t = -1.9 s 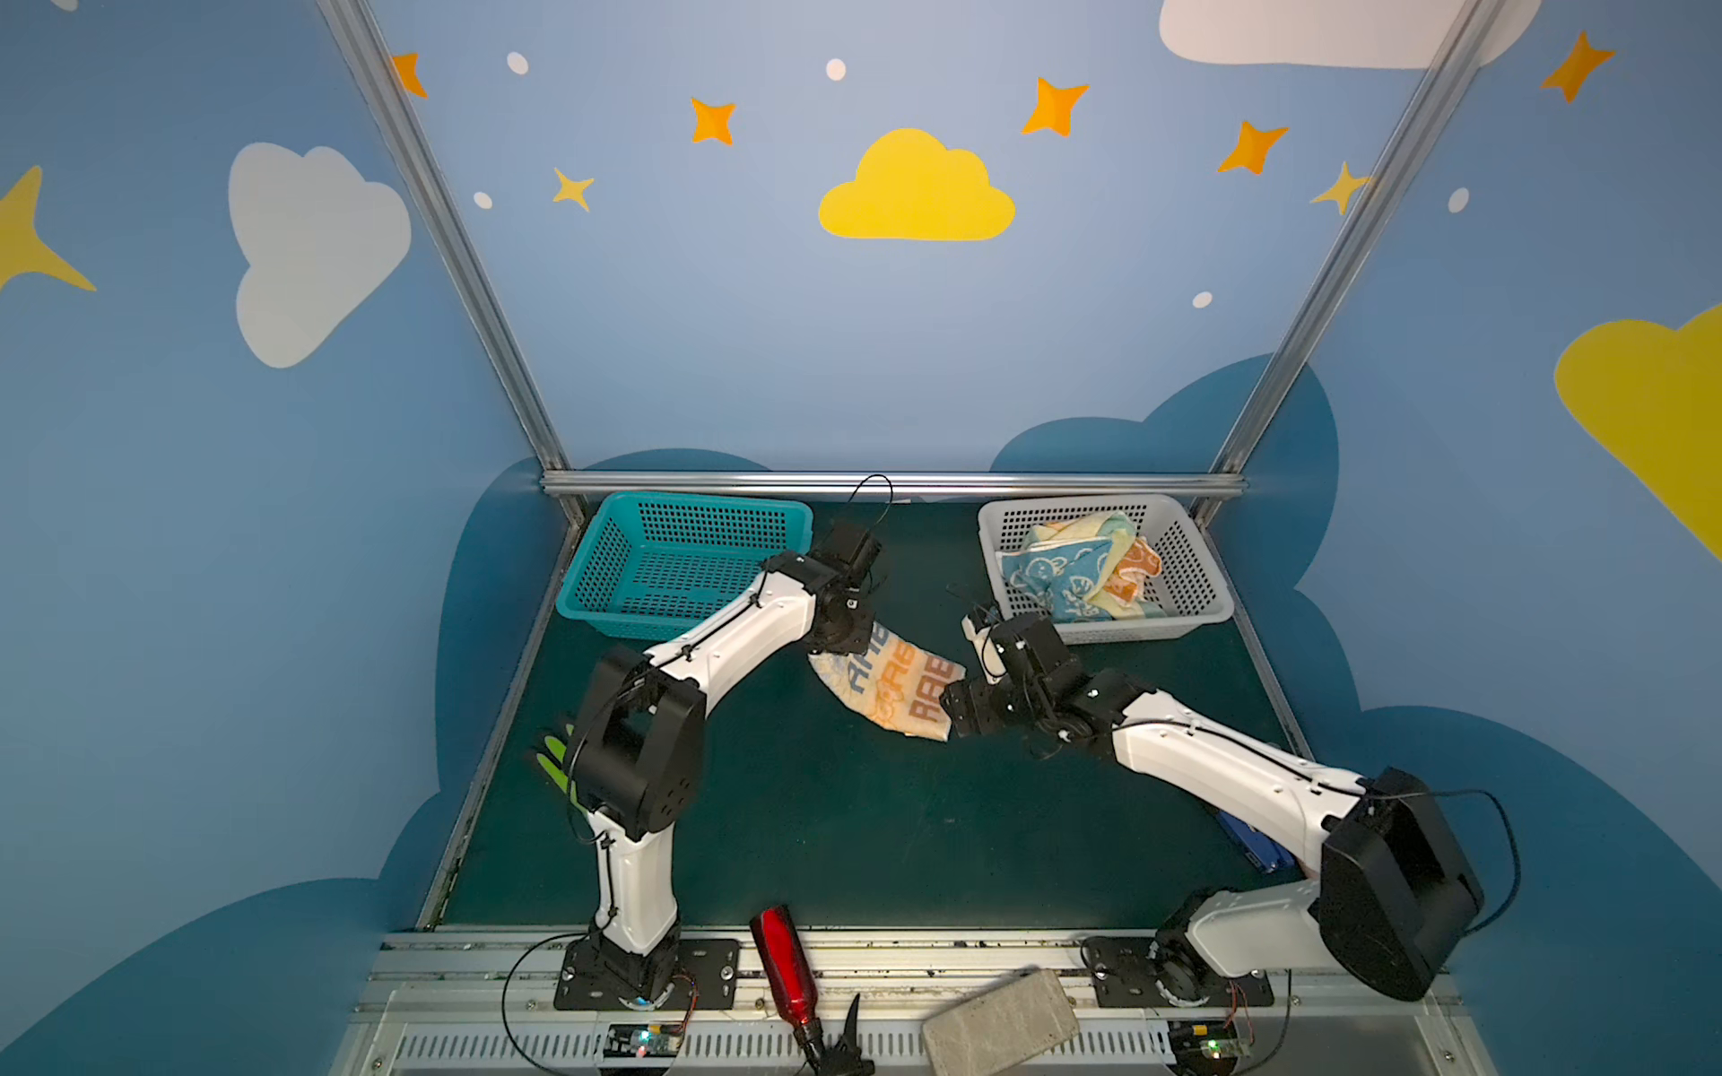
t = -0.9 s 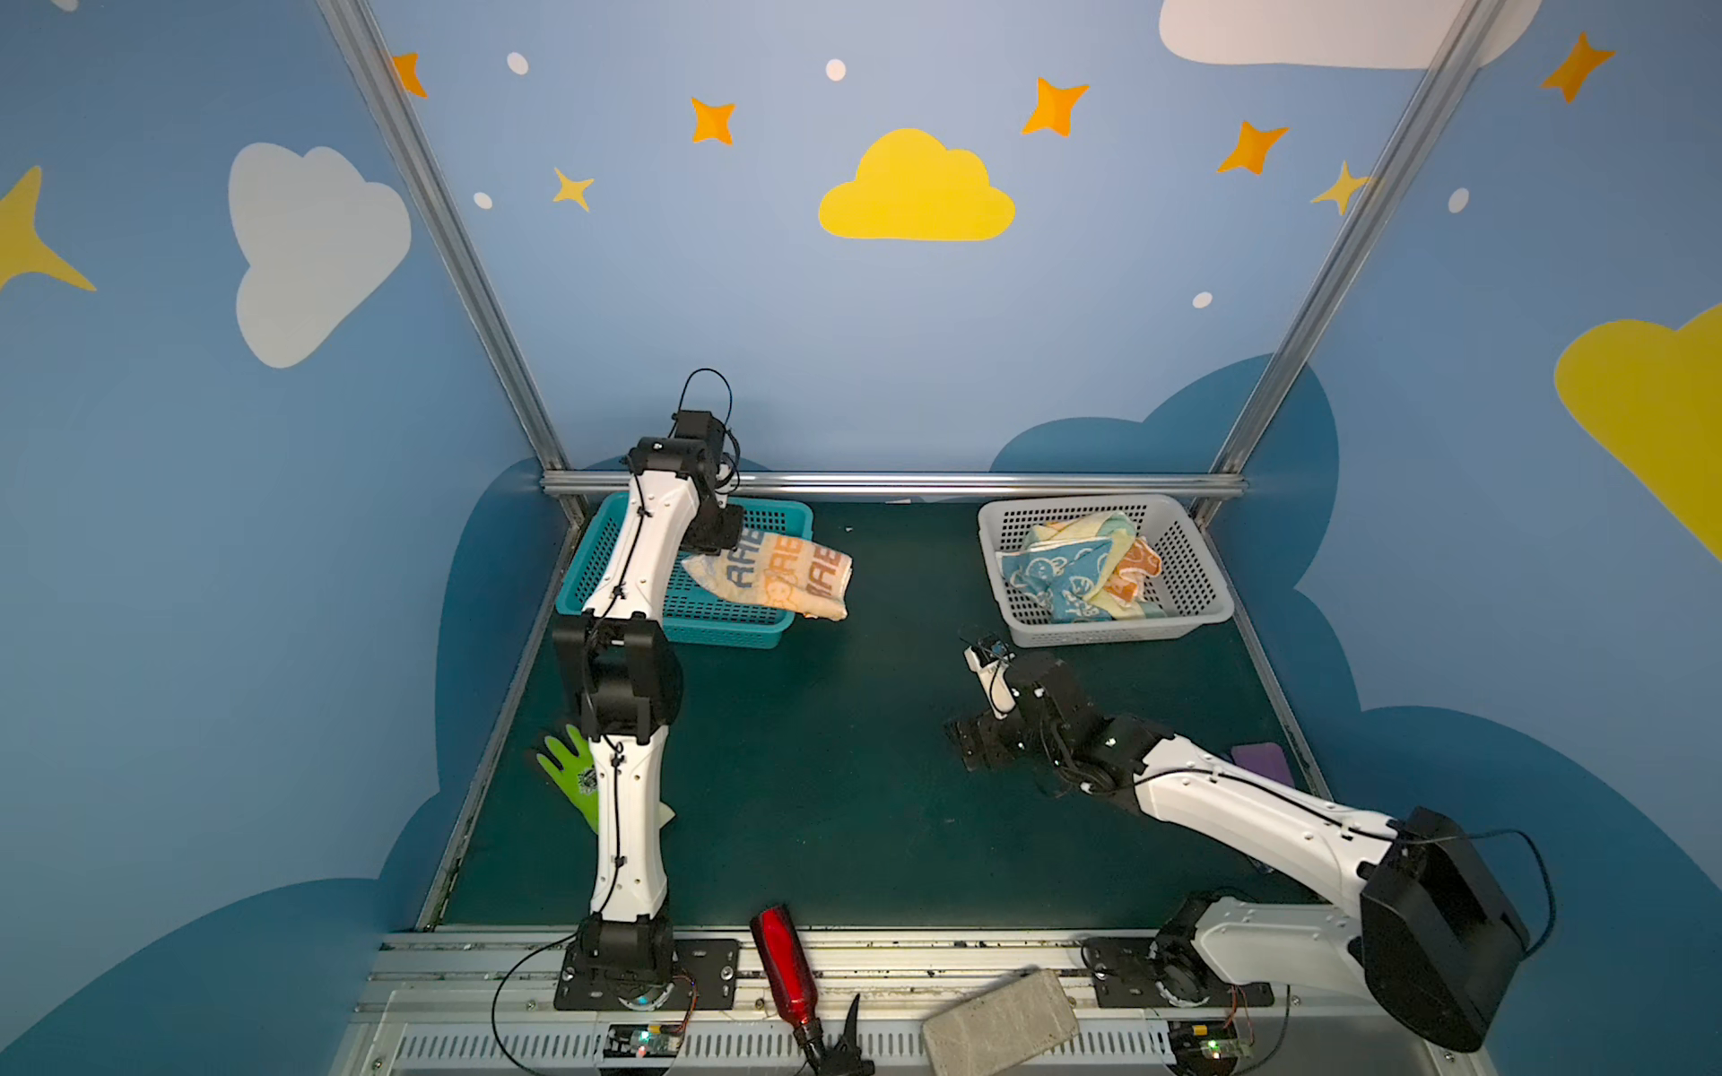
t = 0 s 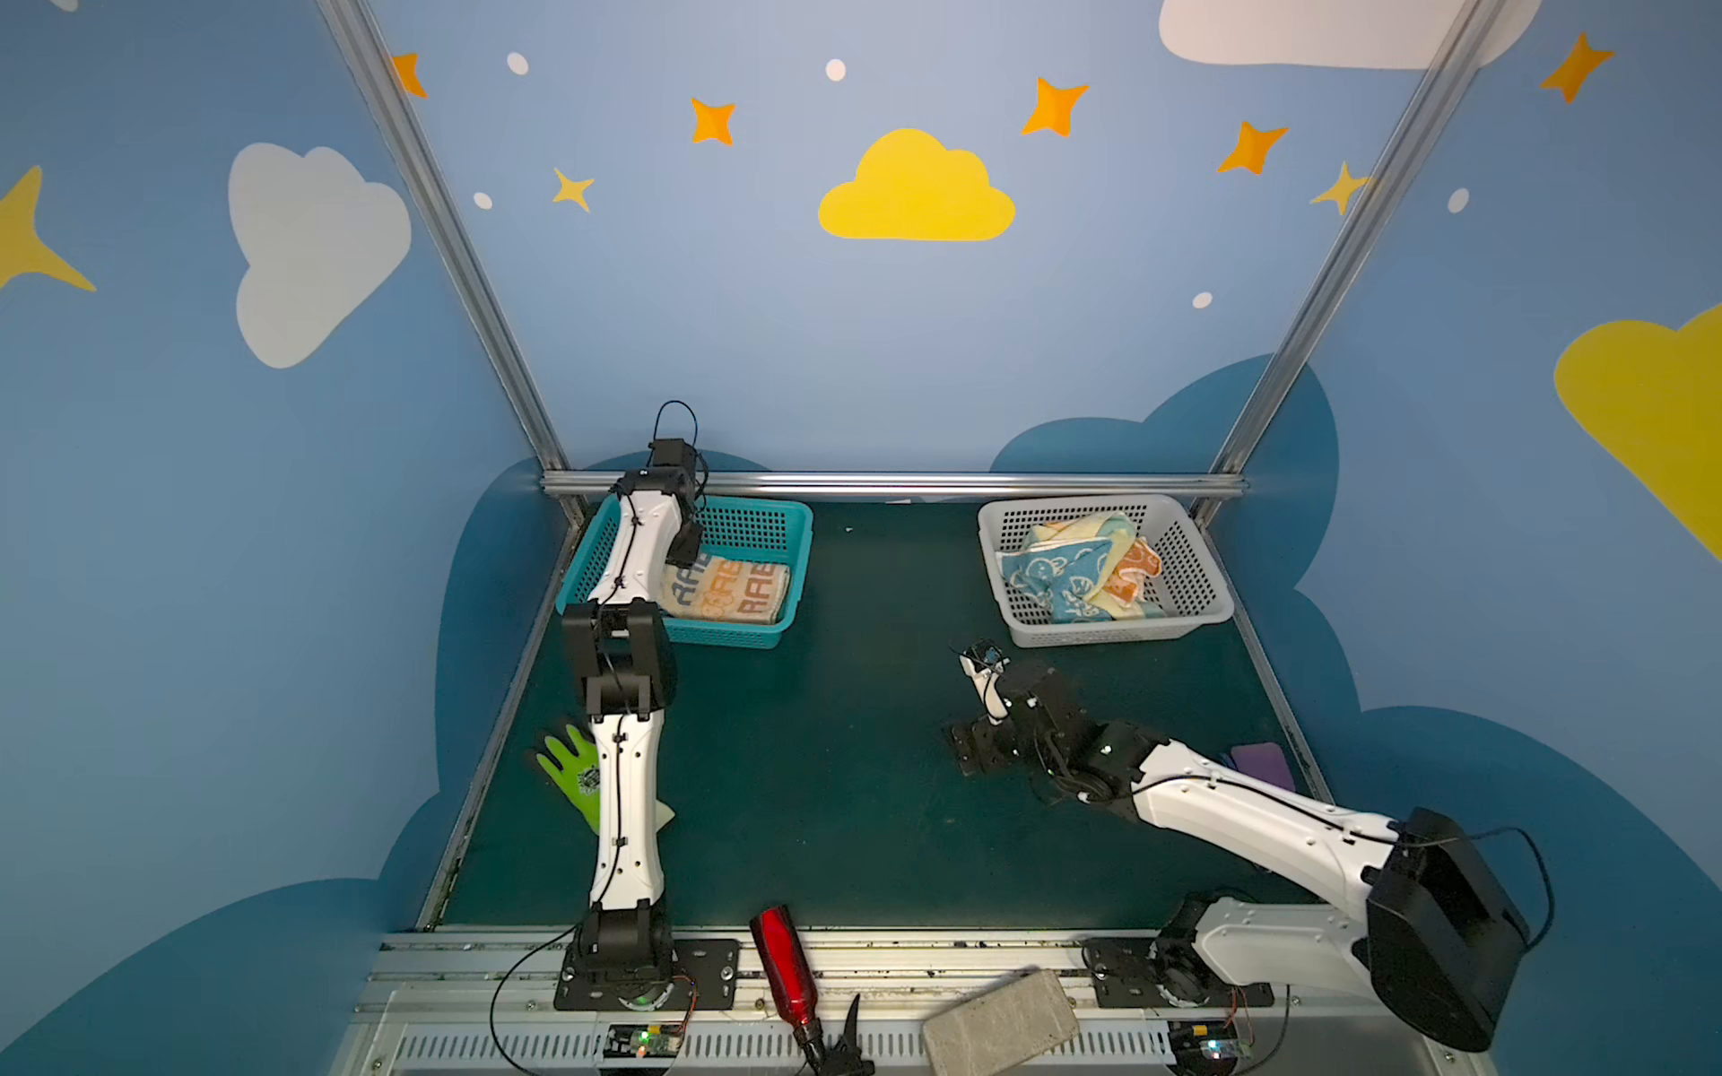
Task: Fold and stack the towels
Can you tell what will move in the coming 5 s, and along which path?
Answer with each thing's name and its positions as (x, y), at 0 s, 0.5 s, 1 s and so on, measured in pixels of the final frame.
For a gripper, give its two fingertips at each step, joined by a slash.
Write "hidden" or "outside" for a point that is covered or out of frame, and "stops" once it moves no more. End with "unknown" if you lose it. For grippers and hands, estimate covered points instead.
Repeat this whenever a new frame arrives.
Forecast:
blue and cream rabbit towel: (1060, 576) (1060, 576) (1060, 576) (1060, 576) (1060, 576) (1060, 576) (1062, 567) (1052, 582) (957, 636) (949, 671) (968, 699)
robot's left gripper: (645, 550)/(674, 559) (623, 527)/(684, 541) (727, 558)/(790, 572) (828, 625)/(888, 645) (849, 632)/(907, 653) (849, 632)/(907, 653) (848, 633)/(906, 655) (842, 627)/(902, 651) (815, 621)/(879, 643) (801, 631)/(866, 651) (808, 645)/(871, 667)
robot's right gripper: (945, 729)/(997, 701) (951, 694)/(1006, 670) (978, 607)/(1039, 597) (1081, 562)/(1139, 580) (1063, 553)/(1102, 568) (1065, 581)/(1078, 586) (1075, 565)/(1076, 565) (1049, 546)/(1049, 546) (974, 572)/(974, 571) (952, 632)/(953, 631) (1018, 661)/(1038, 658)

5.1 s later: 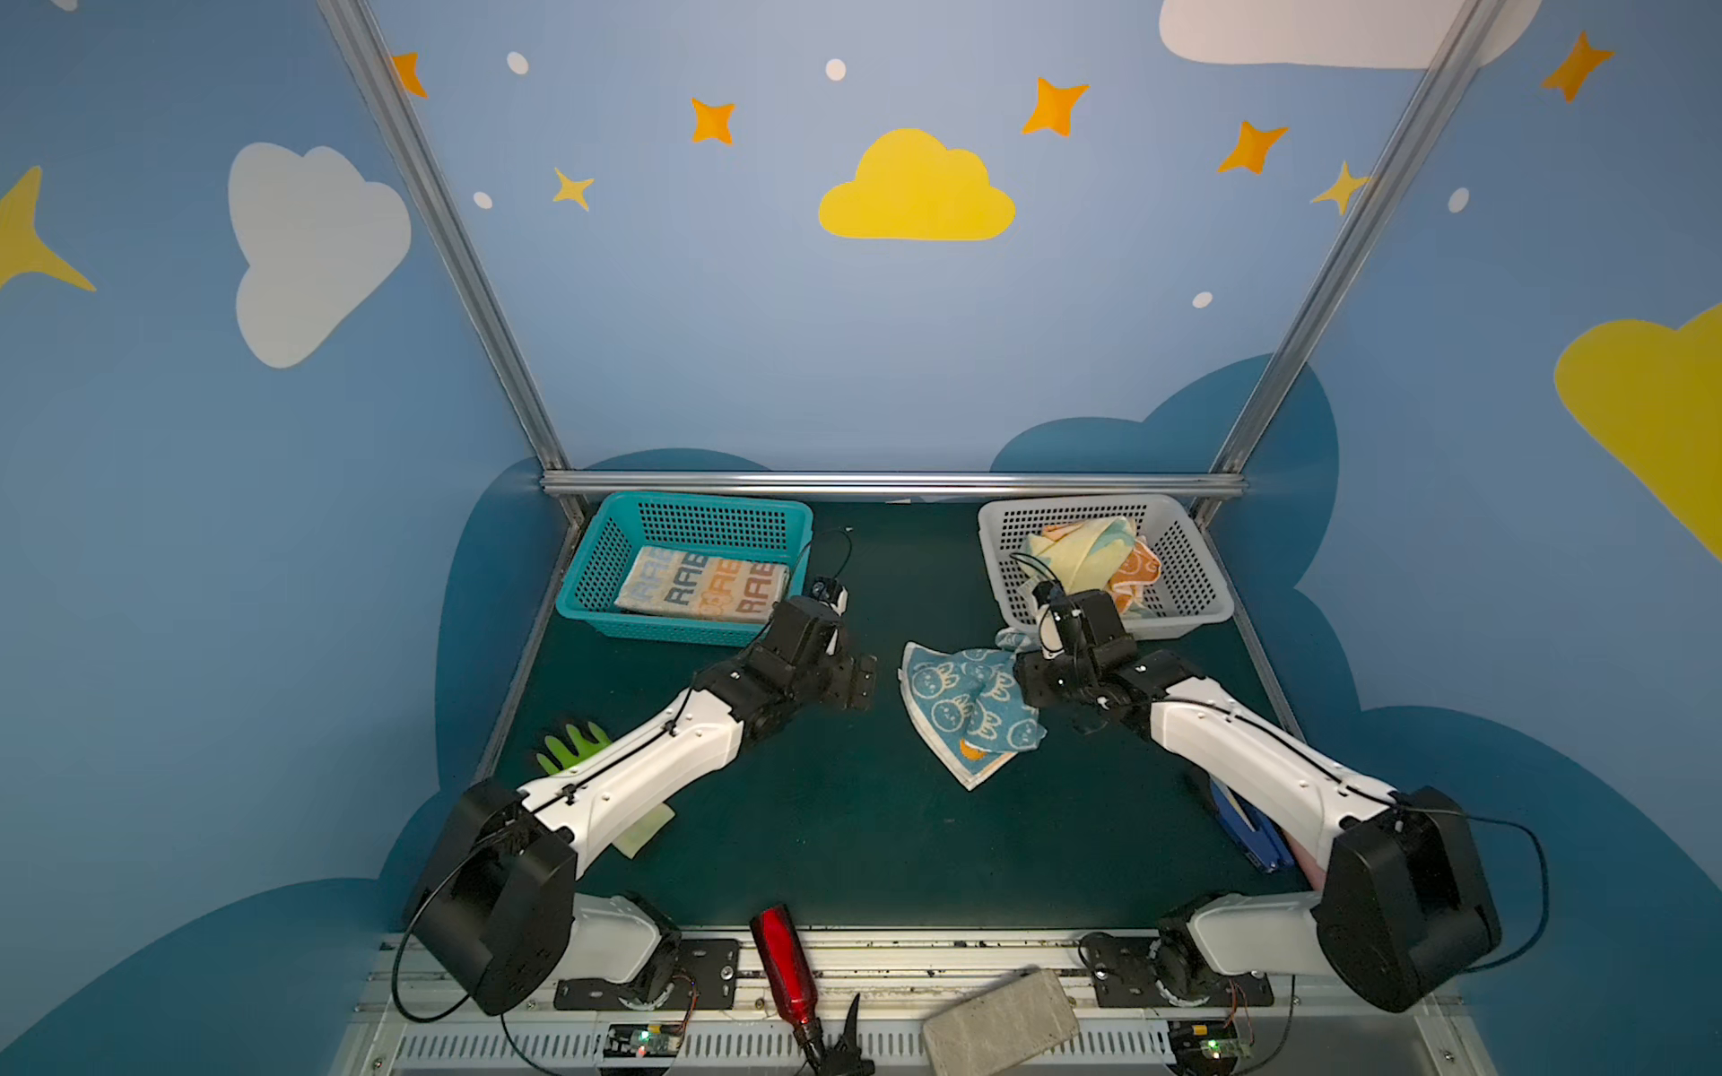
robot's left gripper: (812, 646)/(874, 668) (814, 646)/(876, 668) (811, 647)/(873, 668) (804, 642)/(867, 663) (804, 641)/(866, 662) (837, 626)/(886, 672) (885, 610)/(910, 668) (924, 603)/(938, 657) (938, 624)/(944, 664) (946, 640)/(947, 646) (940, 644)/(942, 657)
robot's right gripper: (1016, 670)/(1049, 664) (964, 724)/(984, 708) (954, 773)/(970, 762) (960, 768)/(971, 761) (968, 760)/(969, 759) (993, 705)/(993, 705) (1052, 698)/(1052, 698) stops

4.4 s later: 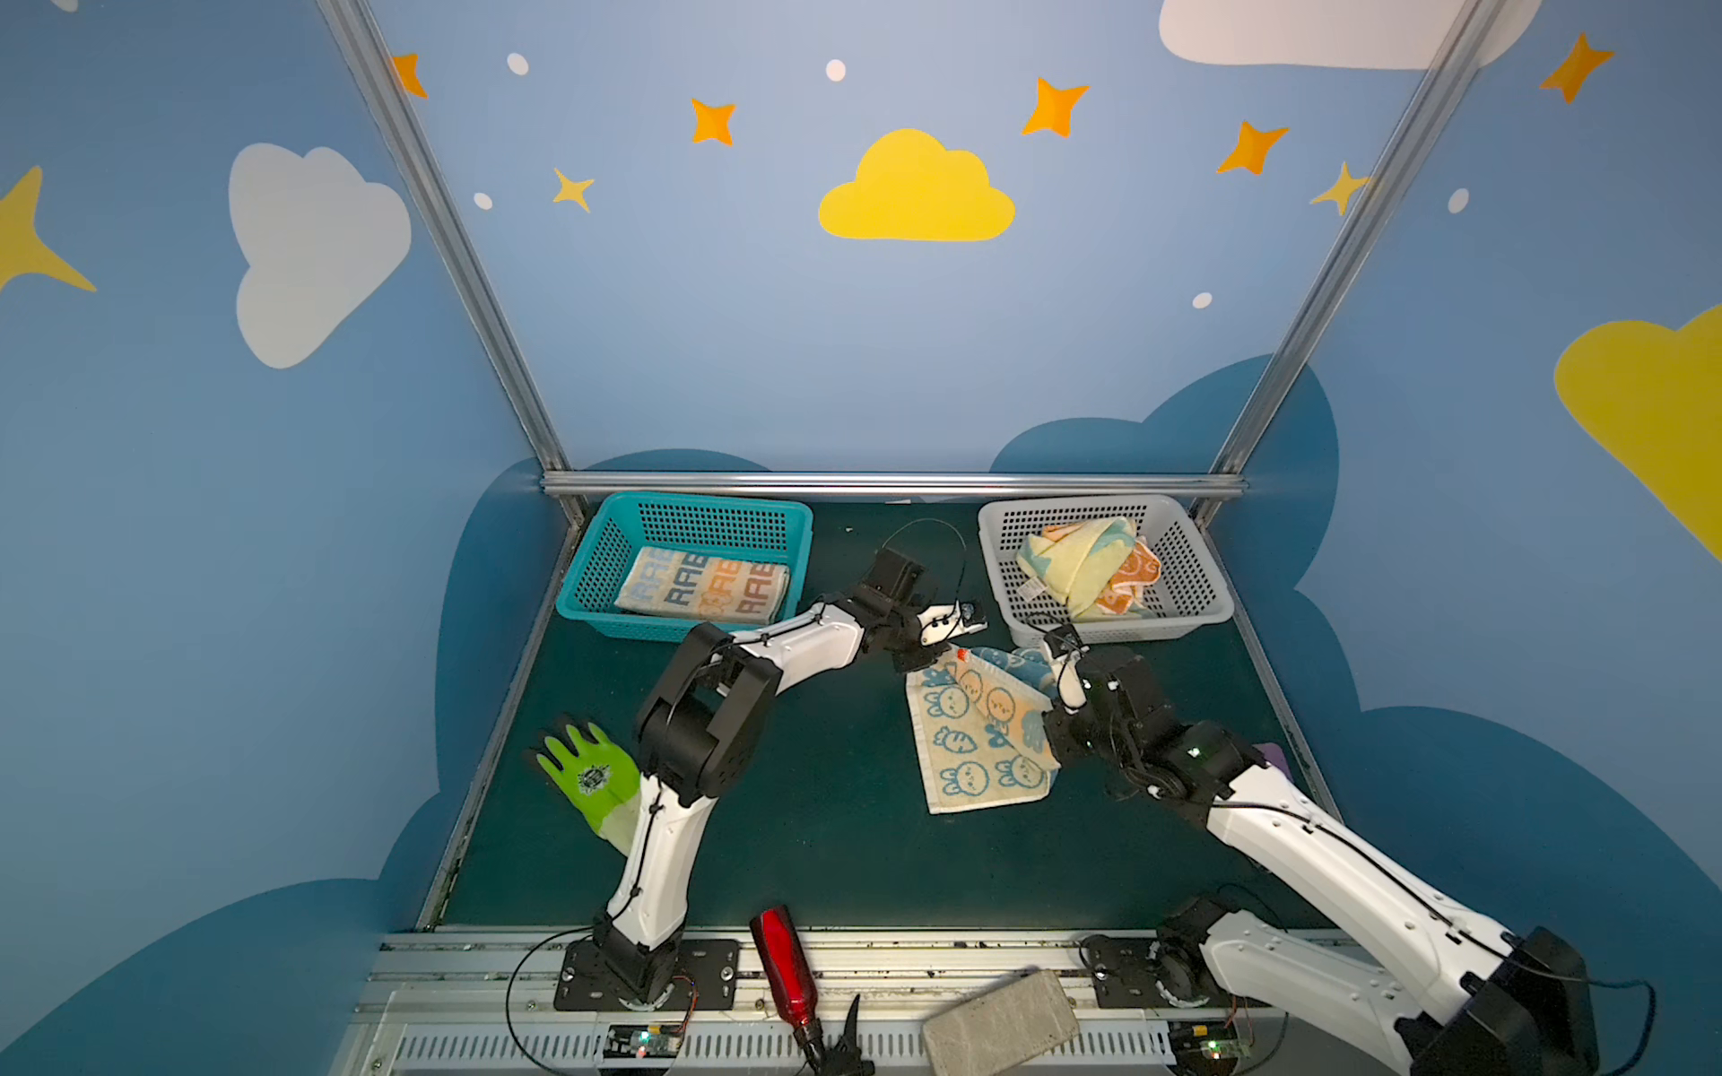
blue and cream rabbit towel: (982, 729) (982, 729) (982, 729) (982, 729) (976, 724) (971, 721) (970, 719) (961, 712) (939, 680) (931, 646) (939, 661)
robot's left gripper: (948, 632)/(949, 643) (941, 651)/(942, 651) (937, 643)/(939, 659) (939, 653)/(939, 653) (929, 640)/(929, 640) (921, 642)/(921, 642) (922, 639)/(922, 639) (919, 639)/(919, 639) (896, 560)/(896, 560) (884, 526)/(885, 526) (870, 539)/(871, 539)
robot's right gripper: (1055, 700)/(1056, 700) (1055, 698)/(1055, 698) (1055, 697)/(1056, 697) (1043, 715)/(1043, 715) (1010, 731)/(1010, 731) (1001, 736)/(1025, 734) (1003, 749)/(1020, 749) (1012, 746)/(1013, 746) (1038, 642)/(1038, 642) (1054, 561)/(1055, 561) (1070, 548)/(1071, 547)

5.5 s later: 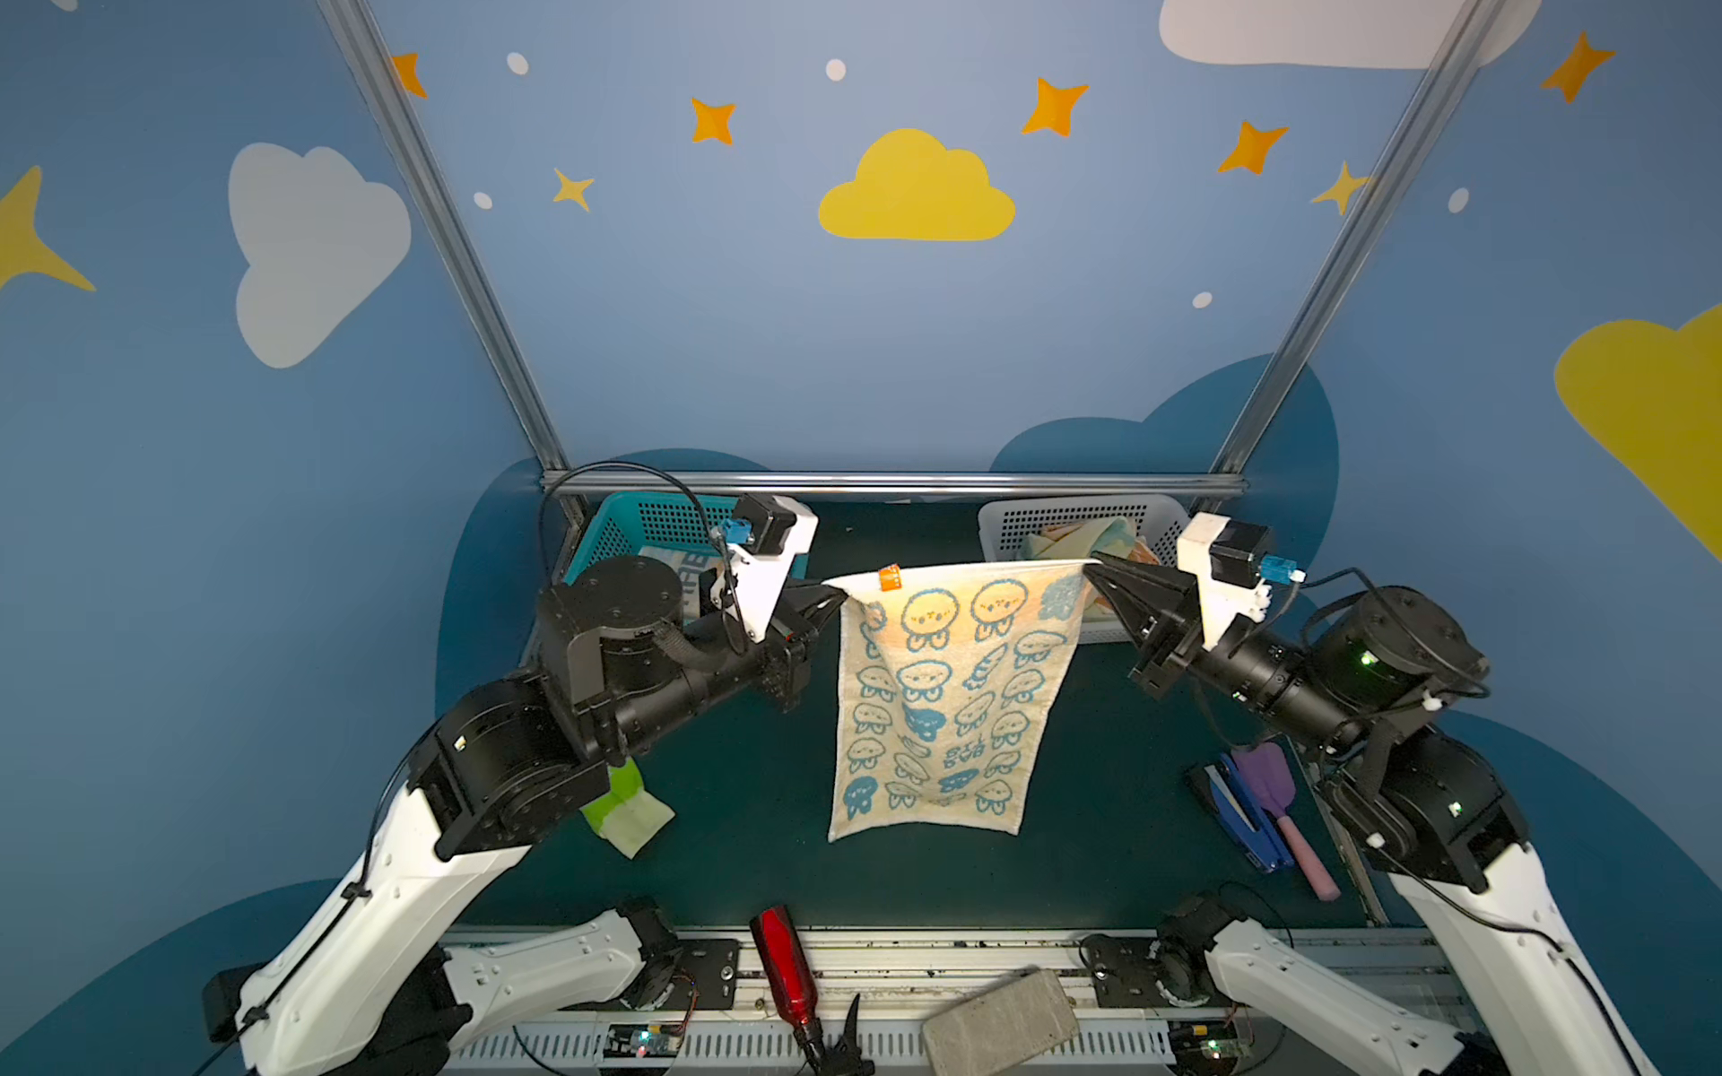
blue and cream rabbit towel: (947, 691) (931, 689) (915, 683) (917, 696) (917, 721) (917, 735) (920, 739) stops
robot's left gripper: (843, 580)/(843, 581) (826, 560)/(826, 560) (818, 565)/(818, 565) (826, 585)/(826, 585) (836, 628)/(836, 628) (843, 670)/(843, 670) (843, 697)/(843, 697) (844, 706)/(844, 706) (839, 742)/(839, 742) (822, 780)/(848, 797) (800, 761)/(850, 786)
robot's right gripper: (1087, 561)/(1087, 560) (1033, 535)/(1033, 535) (989, 543)/(990, 543) (985, 567)/(985, 567) (998, 622)/(998, 622) (1007, 683)/(1008, 683) (1009, 720)/(1009, 720) (1010, 737)/(1011, 737) (1006, 763)/(1006, 763) (1002, 801)/(1016, 798) (1012, 796)/(1031, 791)

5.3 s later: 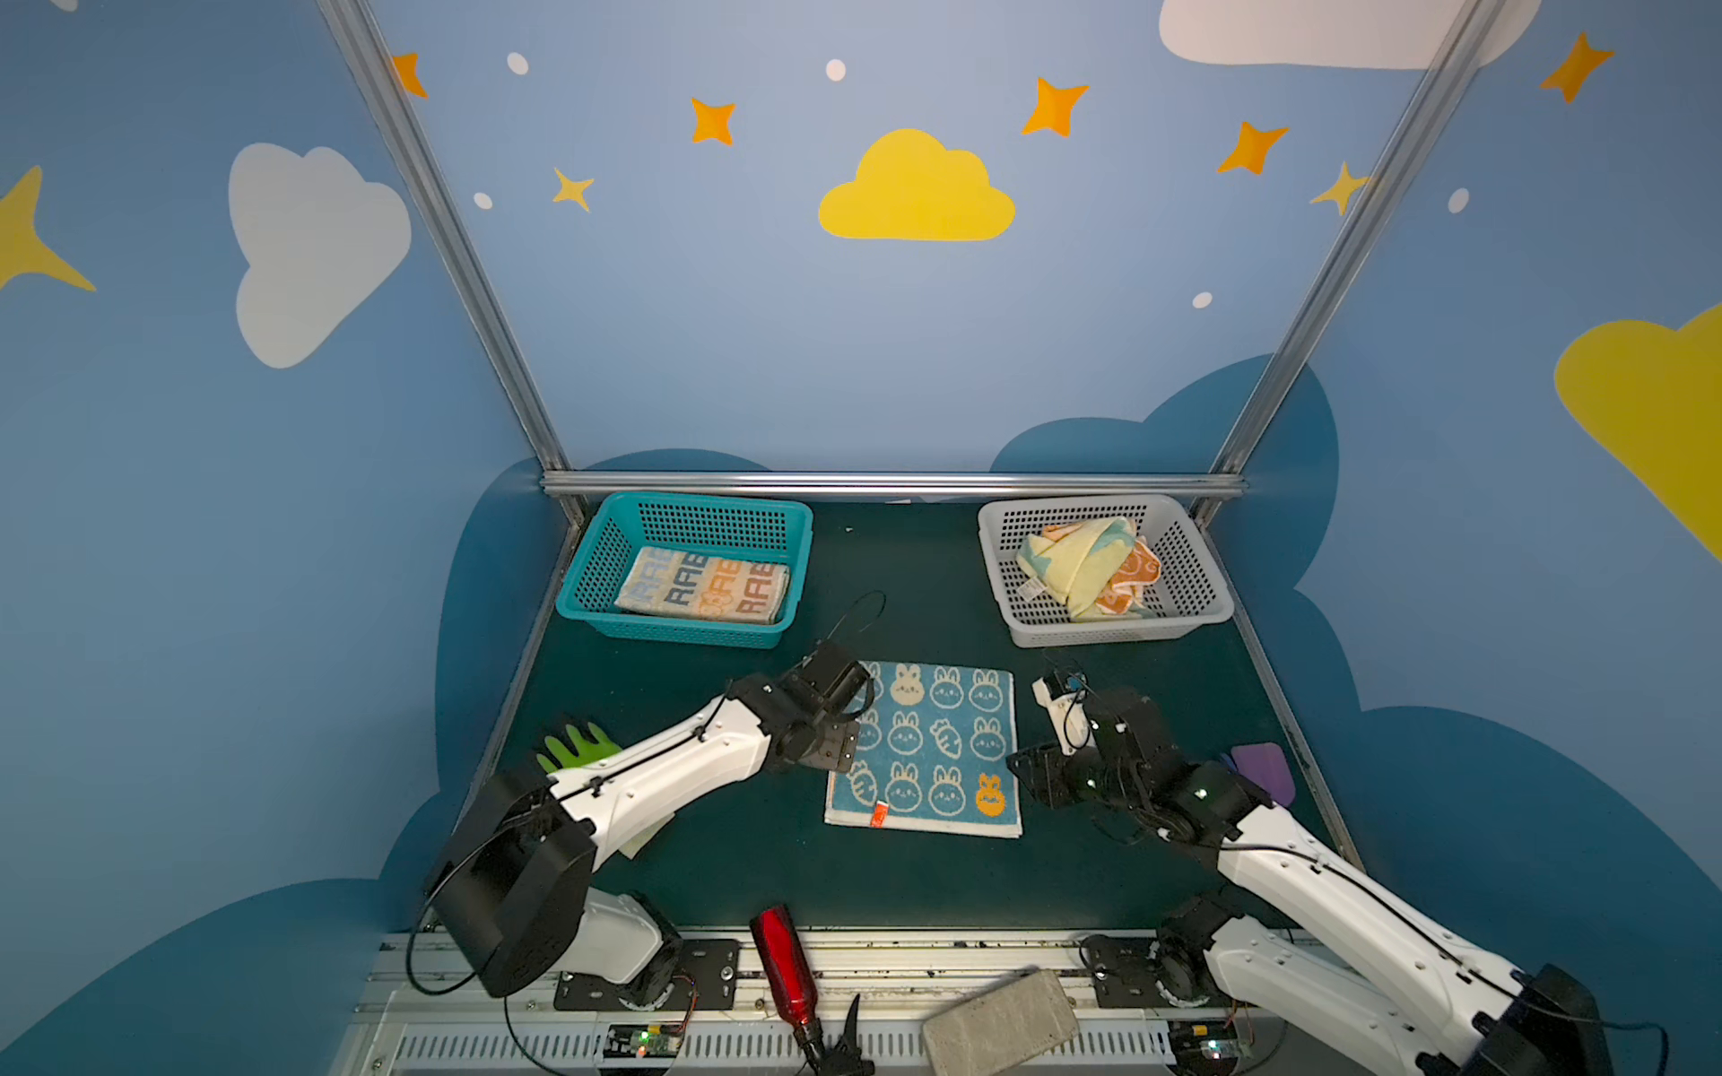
robot's left gripper: (786, 724)/(843, 744) (821, 659)/(856, 671) (828, 654)/(855, 663) (853, 664)/(854, 664) (835, 689)/(835, 689) (815, 721)/(815, 721) (813, 724)/(813, 724) (811, 727)/(811, 727) (814, 718)/(814, 718) (805, 665)/(806, 665) (810, 673)/(811, 674)
robot's right gripper: (1009, 761)/(1034, 754) (1000, 731)/(1031, 721) (997, 709)/(1027, 698) (983, 674)/(1010, 658) (950, 656)/(967, 635) (948, 677)/(960, 655) (947, 680)/(957, 658) (948, 675)/(948, 675) (939, 665)/(940, 665) (937, 624)/(938, 623) (946, 632)/(946, 632)

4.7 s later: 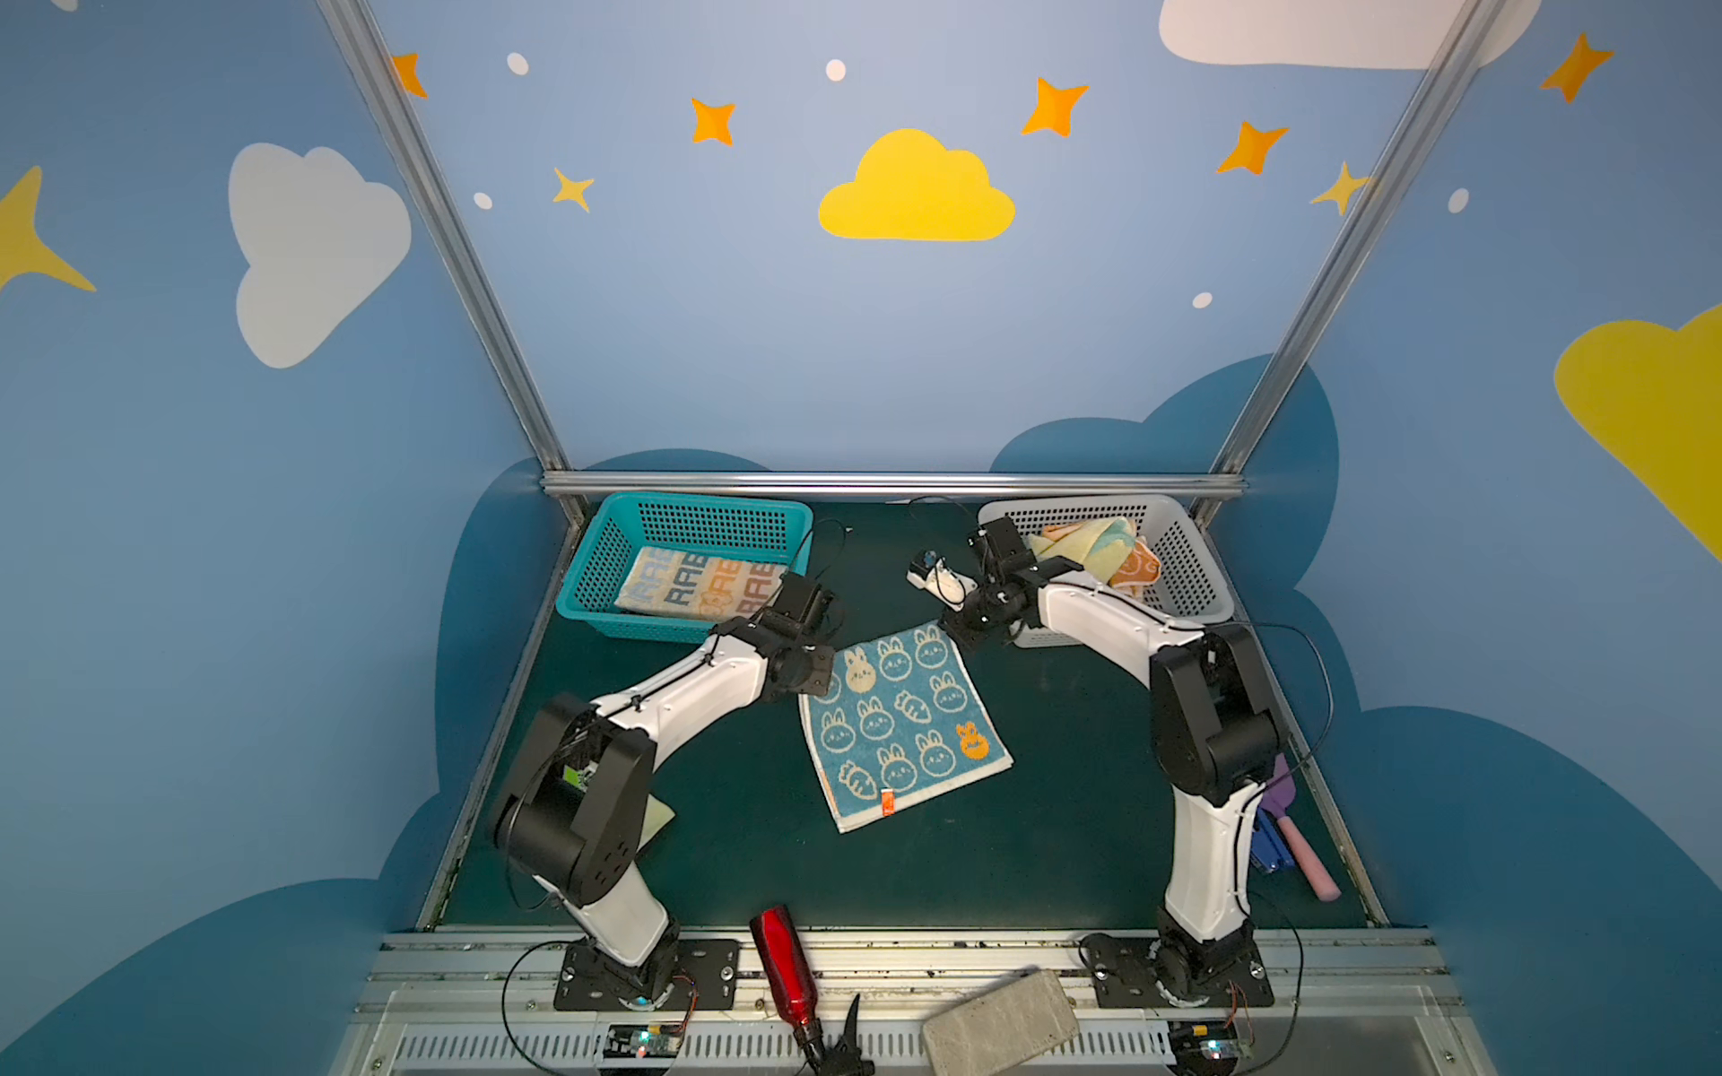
blue and cream rabbit towel: (901, 726) (904, 732) (912, 742) (909, 761) stops
robot's left gripper: (808, 666)/(808, 666) (818, 687)/(818, 687) (840, 717)/(840, 717) (835, 745)/(835, 745) (848, 769)/(848, 769) (844, 780)/(844, 780) (846, 783)/(846, 783) (846, 782)/(846, 782) (848, 773)/(849, 773) (850, 788)/(851, 788) (839, 807)/(864, 824)
robot's right gripper: (939, 625)/(939, 625) (954, 640)/(955, 640) (979, 660)/(979, 659) (997, 695)/(997, 694) (1001, 708)/(1009, 703) (985, 716)/(998, 715) (981, 730)/(996, 730) (985, 731)/(985, 731) (991, 716)/(991, 716) (998, 742)/(998, 742) (998, 748)/(1004, 748)

